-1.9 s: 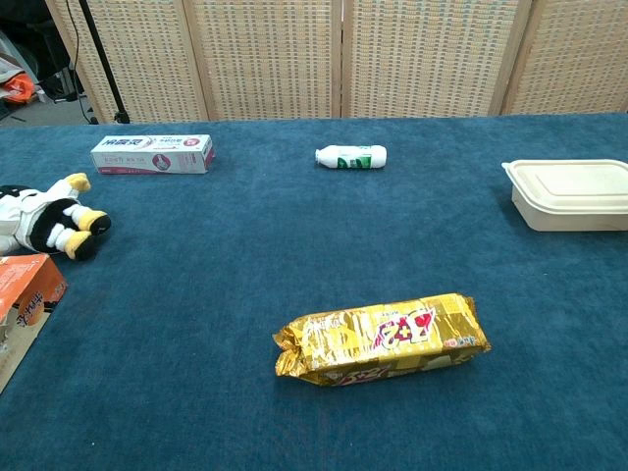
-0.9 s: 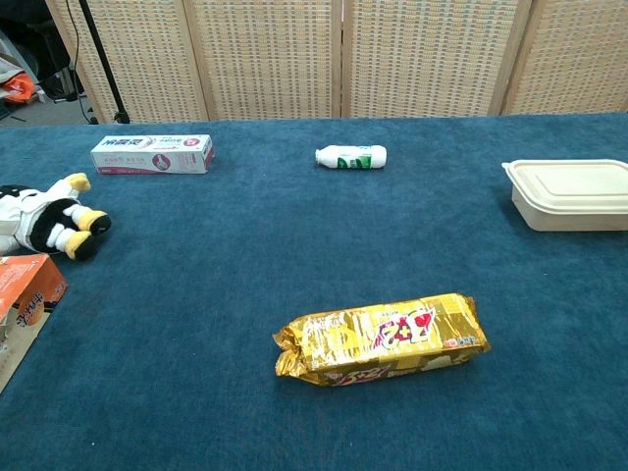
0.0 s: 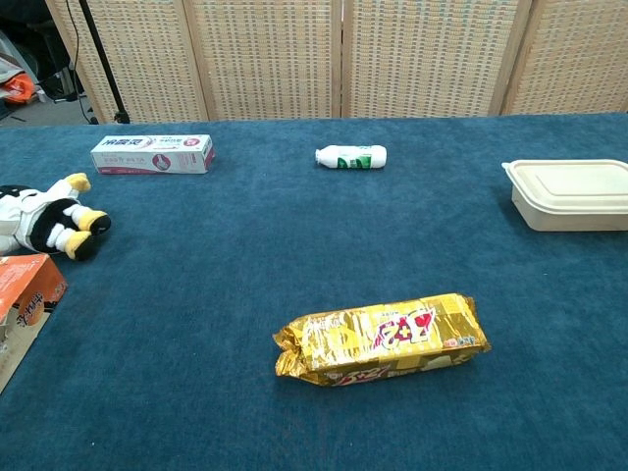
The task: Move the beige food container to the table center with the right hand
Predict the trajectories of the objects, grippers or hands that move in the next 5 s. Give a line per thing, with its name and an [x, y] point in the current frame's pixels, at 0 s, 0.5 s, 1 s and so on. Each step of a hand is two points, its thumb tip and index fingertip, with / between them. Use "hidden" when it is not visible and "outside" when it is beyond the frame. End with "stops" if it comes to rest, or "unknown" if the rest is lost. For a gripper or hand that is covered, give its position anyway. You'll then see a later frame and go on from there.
beige food container: [577, 194] [577, 194] [577, 194] [577, 194] [577, 194] [577, 194] [577, 194] [570, 195] [553, 204] [541, 214] [540, 215]
right robot hand: outside outside outside outside [626, 130]/[613, 103] [626, 145]/[617, 119] outside outside [591, 179]/[581, 154] [584, 175]/[572, 150] [598, 167]/[588, 141]

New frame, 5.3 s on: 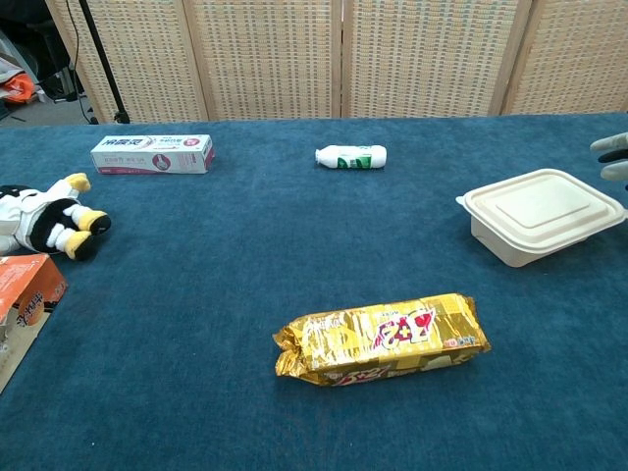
beige food container: [540, 215] [540, 215] [519, 219] [499, 222] [474, 228] [452, 229] [429, 233] [405, 243] [381, 249] [362, 253] [355, 254]
right robot hand: [603, 173]/[593, 146] [590, 191]/[576, 161] [564, 199]/[551, 165] [540, 209]/[529, 174] [513, 218]/[504, 180] [491, 226]/[482, 185] [470, 232]/[463, 188] [448, 236]/[442, 190] [422, 249]/[419, 198] [404, 256]/[403, 203] [425, 232]/[423, 178]

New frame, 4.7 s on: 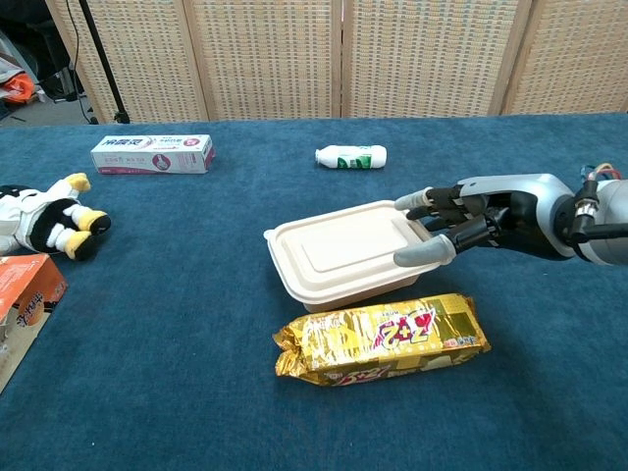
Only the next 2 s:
right robot hand: [397, 258]/[397, 204] [444, 215]/[441, 161] [548, 229]/[521, 149] outside outside

